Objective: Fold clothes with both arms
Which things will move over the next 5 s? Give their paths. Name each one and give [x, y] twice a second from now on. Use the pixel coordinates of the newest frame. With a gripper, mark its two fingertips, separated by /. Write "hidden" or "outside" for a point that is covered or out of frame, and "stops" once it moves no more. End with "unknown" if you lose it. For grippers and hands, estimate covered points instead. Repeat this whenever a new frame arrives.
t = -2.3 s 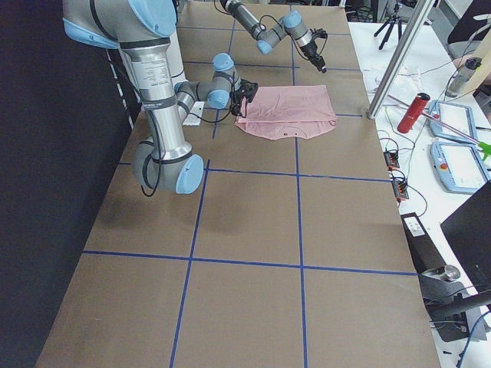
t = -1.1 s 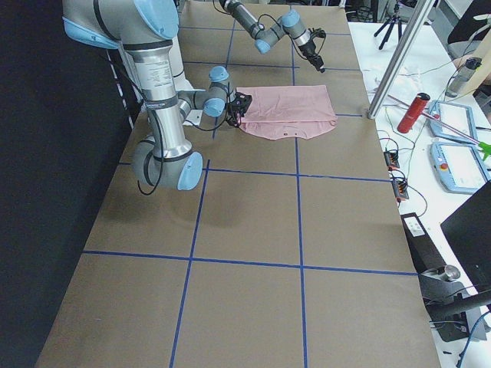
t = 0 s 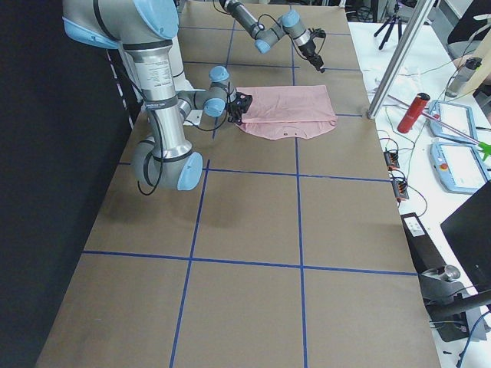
robot's left gripper: [319, 72]/[323, 74] [319, 72]/[323, 74] [318, 73]/[322, 74] [318, 73]/[322, 74] [318, 73]/[322, 75] [318, 73]/[322, 74] [303, 73]/[307, 74] [264, 76]/[269, 76] [243, 85]/[248, 87] [238, 88]/[242, 91] [235, 90]/[239, 92]

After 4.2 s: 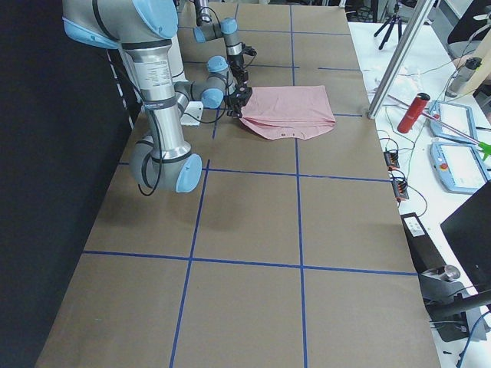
robot's left gripper: [240, 87]/[245, 89] [235, 90]/[240, 92] [235, 90]/[238, 92] [236, 88]/[236, 88] [238, 68]/[238, 68] [269, 67]/[269, 67] [286, 73]/[286, 73] [307, 80]/[308, 80] [314, 71]/[319, 74] [312, 42]/[313, 46] [307, 3]/[303, 10]
robot's right gripper: [241, 117]/[241, 117] [241, 117]/[241, 117] [241, 116]/[240, 117] [239, 116]/[239, 116] [231, 102]/[231, 102] [262, 101]/[262, 101] [290, 111]/[290, 111] [315, 124]/[314, 127] [331, 123]/[325, 136] [339, 147]/[336, 166] [339, 188]/[343, 211]

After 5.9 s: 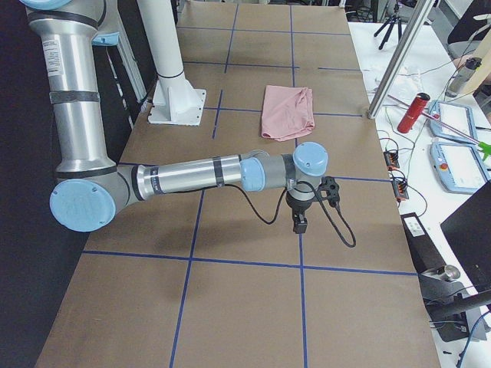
robot's right gripper: [292, 205]/[296, 229] [281, 207]/[286, 232] [280, 205]/[285, 229] [283, 201]/[287, 225] [284, 199]/[288, 223] [283, 198]/[287, 222] [283, 195]/[288, 218] stops

